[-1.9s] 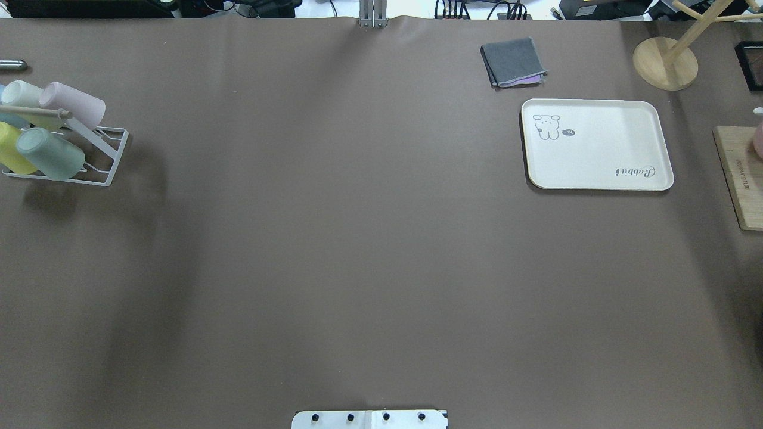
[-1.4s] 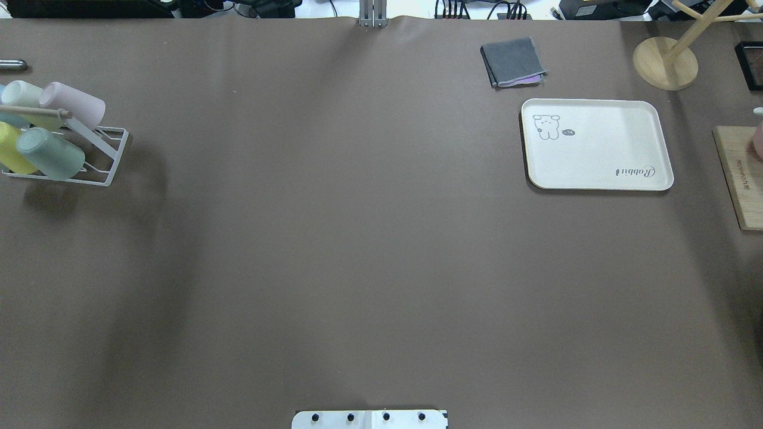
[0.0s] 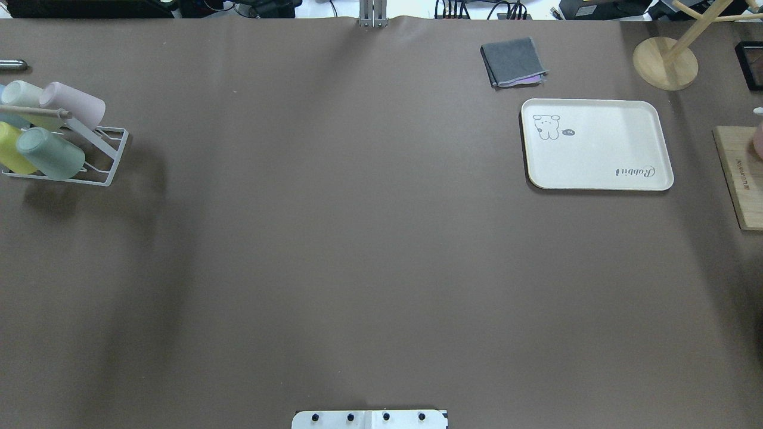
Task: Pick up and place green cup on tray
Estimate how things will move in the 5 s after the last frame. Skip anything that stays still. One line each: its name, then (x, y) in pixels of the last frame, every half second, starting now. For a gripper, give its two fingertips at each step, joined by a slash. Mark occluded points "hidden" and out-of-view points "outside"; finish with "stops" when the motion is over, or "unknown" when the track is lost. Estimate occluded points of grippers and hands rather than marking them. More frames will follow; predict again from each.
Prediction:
robot's left gripper: outside outside outside outside outside outside outside outside outside outside (35, 82)/(9, 124)
robot's right gripper: outside outside outside outside (729, 146)/outside (697, 148)/(738, 149) (674, 150)/(713, 150) (663, 152)/(700, 152) (659, 157)/(691, 156) (658, 157)/(684, 156) (659, 157)/(677, 157)

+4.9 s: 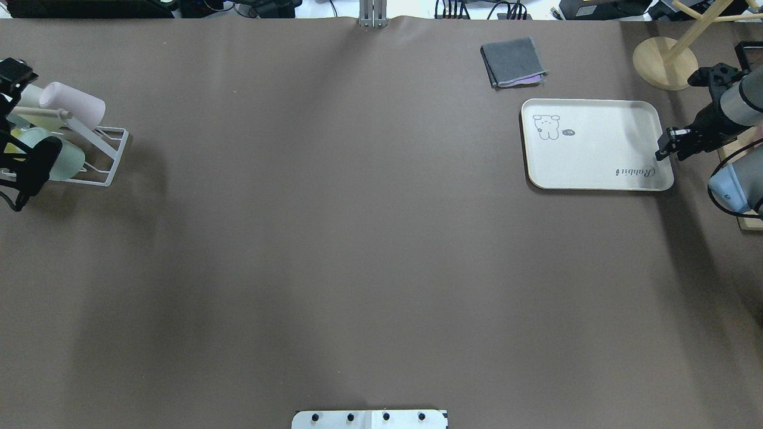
white rectangular tray: (596, 144) (597, 144) (597, 142) (594, 137) (598, 120) (529, 108) (433, 134) (380, 156) (370, 164) (371, 175) (371, 176)
robot's left gripper: (29, 76)/(8, 121) (41, 103)/(4, 138) (52, 126)/(4, 150) (69, 156)/(17, 172) (74, 166)/(23, 180) (75, 167)/(24, 181) (76, 165)/(26, 178) (74, 164)/(23, 176) (85, 162)/(35, 173) (88, 160)/(39, 170) (75, 160)/(26, 170)
robot's right gripper: (658, 157)/(680, 157) (662, 158)/(672, 158) (664, 156)/(666, 156) (669, 140)/(671, 140) (680, 125)/(682, 125) (605, 114)/(607, 115) (494, 152)/(496, 153) (452, 172)/(454, 172) (443, 178)/(445, 179) (443, 185)/(446, 186) (437, 179)/(462, 183)

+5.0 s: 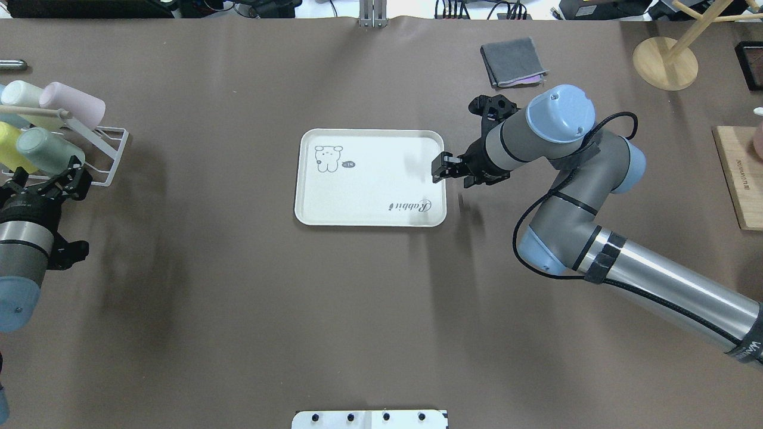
robot's left gripper: (75, 160)/(26, 170) (74, 162)/(25, 172) (84, 160)/(34, 168) (83, 161)/(34, 168) (75, 161)/(27, 169) (78, 159)/(29, 166) (78, 158)/(30, 165) (84, 156)/(36, 163) stops
robot's right gripper: (437, 179)/(462, 183) (472, 130)/(512, 140) (548, 135)/(596, 128) (681, 147)/(730, 121) outside outside outside outside outside stops

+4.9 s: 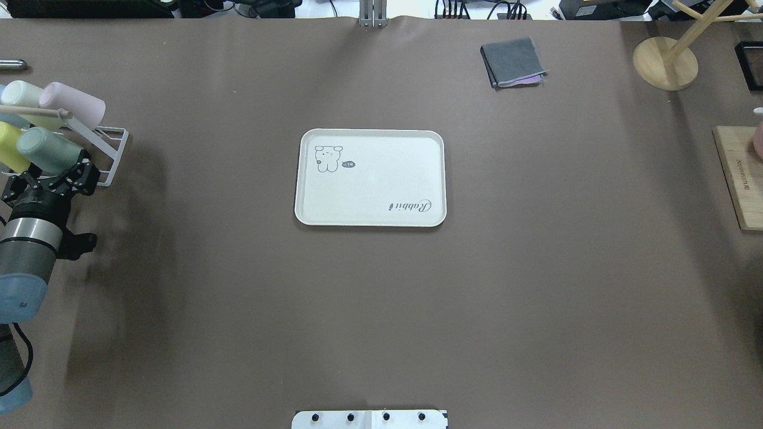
green cup: (50, 154) (50, 153) (49, 152) (49, 151) (49, 151) (48, 149) (48, 148) (43, 143) (41, 138) (32, 133) (24, 124)
robot's left gripper: (85, 154)/(41, 161) (81, 149)/(35, 157) (79, 149)/(33, 157) (80, 150)/(34, 158) (80, 151)/(36, 159) (78, 150)/(38, 156) (77, 148)/(38, 154) (73, 143)/(33, 149) (72, 137)/(31, 142) (65, 132)/(22, 136) (58, 122)/(13, 125)

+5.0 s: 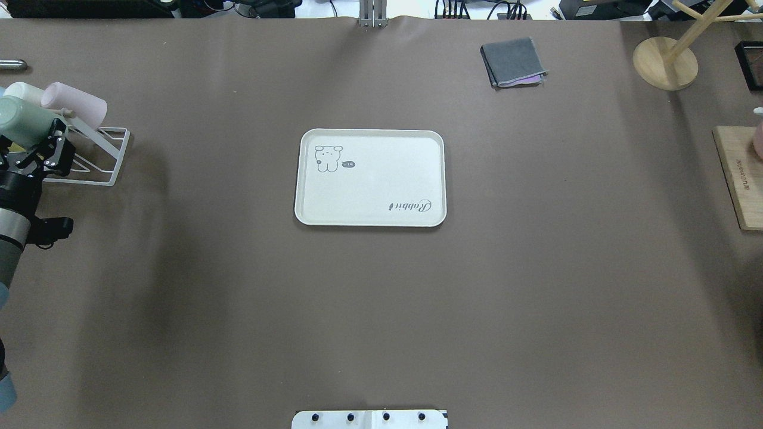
green cup: (24, 124) (45, 99) (70, 88) (145, 98) (249, 120) (321, 155) (369, 158) (371, 156) (367, 153) (365, 154) (362, 156)
robot's left gripper: (58, 122)/(13, 125) (73, 98)/(34, 102) (95, 80)/(73, 93) (148, 83)/(149, 108) (250, 97)/(266, 129) (311, 137)/(335, 162) (360, 149)/(387, 166) (367, 145)/(395, 160) (355, 143)/(383, 156) (348, 147)/(376, 159) (346, 148)/(375, 160)

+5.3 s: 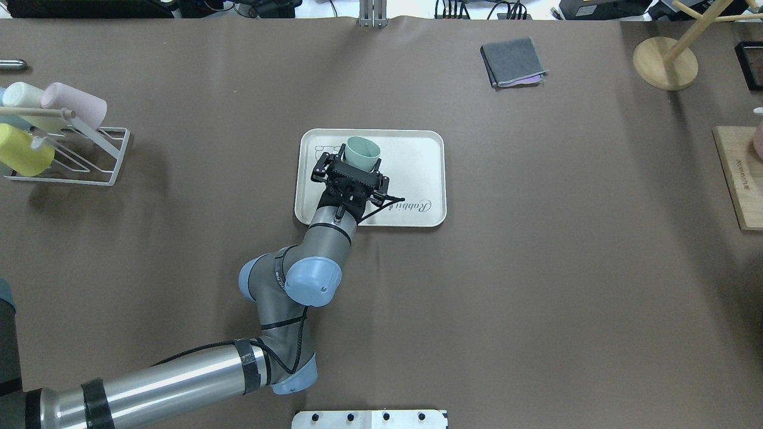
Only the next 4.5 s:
robot's left gripper: (345, 148)/(376, 161) (345, 147)/(377, 161) (344, 148)/(377, 162) (344, 148)/(377, 162) (344, 148)/(378, 162) (343, 149)/(378, 164) (350, 131)/(393, 148) (314, 81)/(359, 101) (170, 4)/(224, 19) outside

